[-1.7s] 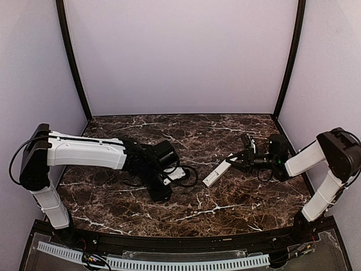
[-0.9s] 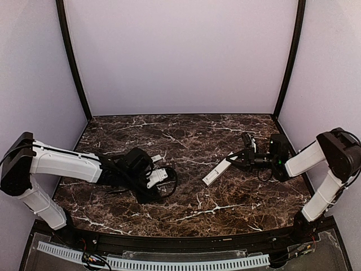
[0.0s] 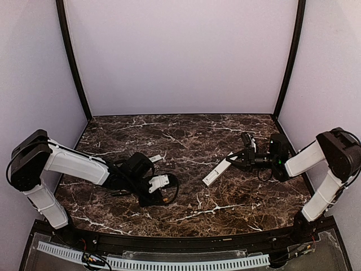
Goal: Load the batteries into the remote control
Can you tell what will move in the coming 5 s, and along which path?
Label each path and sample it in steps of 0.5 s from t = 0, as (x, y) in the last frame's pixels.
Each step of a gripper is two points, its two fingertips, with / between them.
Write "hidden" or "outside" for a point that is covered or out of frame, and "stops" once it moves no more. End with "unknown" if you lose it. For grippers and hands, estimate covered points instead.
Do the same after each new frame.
white remote control: (219, 170) (218, 170) (215, 171) (209, 173) (205, 175) (202, 176) (201, 177) (202, 179) (203, 178) (204, 175) (204, 174)
orange battery: (164, 199) (165, 198) (172, 194) (189, 185) (195, 183) (197, 183) (197, 183) (198, 184) (199, 183) stops
robot's left gripper: (162, 198)/(163, 203) (162, 200)/(163, 202) (176, 179)/(177, 181) (191, 181)/(192, 182) (193, 185)/(194, 186) (193, 184)/(195, 186) (194, 183)/(196, 185) (195, 186)/(197, 187) (195, 186)/(196, 187) (196, 182)/(198, 184) (195, 182)/(198, 184)
robot's right gripper: (226, 159)/(227, 161) (226, 159)/(226, 161) (222, 162)/(223, 164) (216, 162)/(216, 164) (211, 164)/(211, 166) (210, 164)/(210, 167) (209, 164)/(209, 167) (210, 168)/(210, 171) (210, 168)/(210, 171) (211, 162)/(211, 165) (211, 162)/(212, 165)

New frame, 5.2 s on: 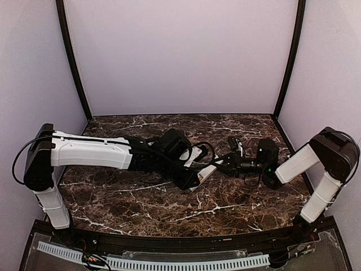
orange battery: (199, 181) (196, 181) (195, 181) (195, 181) (195, 179) (192, 178) (192, 182) (193, 182) (193, 183) (195, 181) (196, 180)
robot's left gripper: (195, 181)/(198, 184) (194, 180)/(197, 183) (193, 178)/(197, 182) (192, 178)/(196, 182) (192, 175)/(198, 181) (185, 169)/(191, 175) (183, 172)/(188, 177) (185, 183)/(186, 185) (186, 186)/(187, 188) (188, 187)/(188, 188) (190, 185)/(191, 186)

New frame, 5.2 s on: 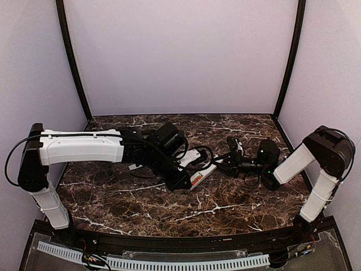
white remote control: (202, 174) (202, 174) (202, 174) (202, 176) (201, 180) (200, 184) stops
orange battery: (196, 180) (196, 180) (196, 181) (196, 185) (195, 191) (194, 197) (194, 200) (194, 200) (194, 201) hidden hidden
robot's left gripper: (189, 185)/(190, 187) (184, 183)/(189, 191) (190, 175)/(195, 185) (184, 178)/(184, 191) (191, 193)/(188, 202) (193, 198)/(191, 206) (194, 199)/(191, 206) (193, 199)/(191, 204) (194, 198)/(192, 203) (194, 199)/(193, 203) (197, 198)/(196, 202)
robot's right gripper: (211, 161)/(211, 164) (211, 162)/(211, 165) (211, 162)/(211, 165) (210, 165)/(209, 168) (206, 170)/(205, 173) (204, 172)/(203, 175) (203, 173)/(203, 176) stops

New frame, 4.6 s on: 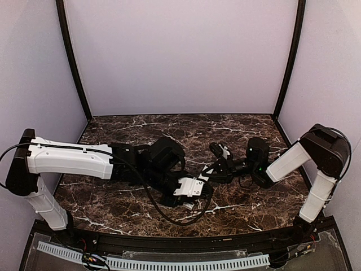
white remote control: (199, 186) (200, 183) (201, 179) (201, 170) (201, 168) (206, 168) (211, 170) (212, 174) (212, 175) (212, 175) (209, 174)
orange battery: hidden hidden (197, 191) (196, 183) (195, 181) (201, 180) (206, 181) (207, 185) stops
robot's left gripper: (196, 198)/(195, 202) (197, 198)/(196, 203) (185, 148)/(192, 174) (189, 167)/(196, 178) (193, 172)/(199, 177) (185, 165)/(195, 175) (156, 166)/(165, 173) (154, 176)/(161, 181) (156, 176)/(162, 181) (158, 179)/(160, 181) (167, 169)/(168, 171)
robot's right gripper: (202, 174)/(202, 177) (202, 175)/(202, 177) (207, 166)/(206, 167) (207, 154)/(207, 155) (207, 155)/(207, 155) (212, 153)/(212, 154) (217, 158)/(217, 159) (218, 163)/(218, 164) stops

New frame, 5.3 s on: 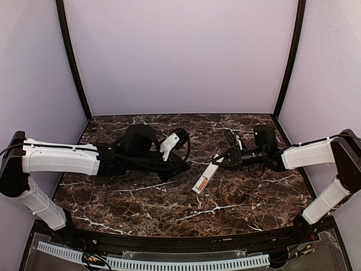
white remote control: (207, 174) (206, 173) (205, 172) (205, 172) (205, 172) (206, 172) (205, 173) (201, 179) (197, 185) stops
orange battery: (202, 184) (201, 183) (200, 182) (200, 181) (201, 181) (201, 182) (201, 183) (198, 190) (196, 197) (194, 198) (194, 200)
dark purple battery: (190, 164) (199, 169) (200, 173) (200, 174) (199, 177) (199, 179) (199, 181) hidden hidden (190, 198) (190, 199)
robot's left gripper: (187, 165)/(189, 167) (198, 170)/(199, 172) (199, 175)/(200, 176) (199, 175)/(201, 177) (199, 175)/(201, 177) (197, 176)/(200, 180) (192, 170)/(199, 180) (189, 176)/(189, 188) (193, 187)/(192, 196) (195, 190)/(193, 196) (195, 190)/(193, 196)
robot's right gripper: (213, 162)/(214, 164) (212, 161)/(213, 163) (212, 160)/(213, 162) (212, 159)/(212, 161) (212, 159)/(213, 161) (212, 159)/(213, 161) (212, 161)/(213, 163) (206, 165)/(206, 166) (200, 172)/(201, 173) (198, 173)/(199, 174) (197, 174)/(198, 175)

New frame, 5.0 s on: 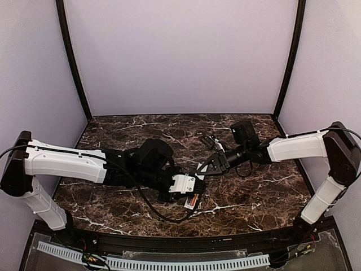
white remote control: (196, 186) (196, 187) (196, 188) (196, 187) (196, 183) (198, 173) (199, 164) stops
orange battery: (194, 200) (194, 201) (194, 201) (193, 201) (193, 197) (194, 186) (195, 177) stops
dark purple battery: (190, 199) (190, 200) (191, 201) (190, 201) (190, 196) (191, 184) (192, 175) stops
robot's left gripper: (195, 191)/(193, 196) (194, 192)/(193, 196) (193, 193)/(193, 197) (194, 194)/(193, 197) (190, 187)/(189, 195) (182, 163)/(189, 178) (189, 174)/(196, 184) (189, 169)/(197, 177) (191, 169)/(196, 174) (184, 161)/(194, 173) (193, 155)/(205, 167)
robot's right gripper: (197, 173)/(198, 174) (197, 174)/(198, 175) (197, 174)/(198, 175) (197, 175)/(198, 176) (198, 173)/(198, 174) (203, 158)/(203, 158) (203, 152)/(204, 152) (204, 152)/(204, 152) (204, 152)/(204, 153) (204, 151)/(205, 152) (204, 154)/(206, 155)

